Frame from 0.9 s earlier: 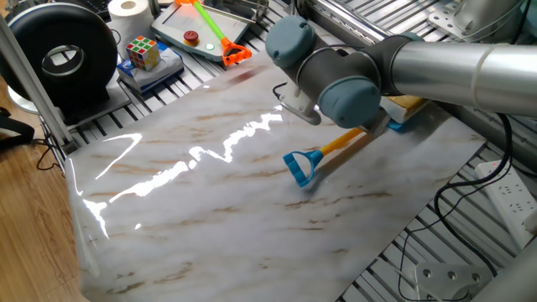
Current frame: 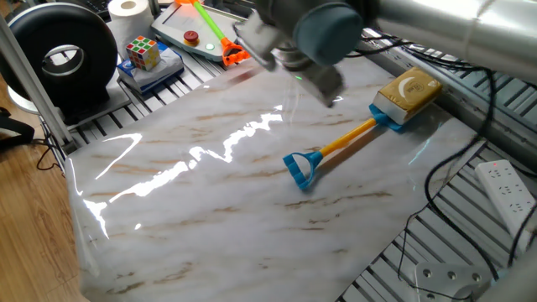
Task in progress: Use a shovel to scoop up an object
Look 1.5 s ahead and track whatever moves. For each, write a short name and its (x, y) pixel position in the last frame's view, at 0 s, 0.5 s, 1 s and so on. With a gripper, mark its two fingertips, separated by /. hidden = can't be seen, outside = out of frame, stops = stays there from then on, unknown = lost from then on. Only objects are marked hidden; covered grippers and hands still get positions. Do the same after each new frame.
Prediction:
gripper: (332, 107)/(305, 84) (275, 114)/(271, 81) (233, 117)/(255, 93) (231, 122)/(262, 105)

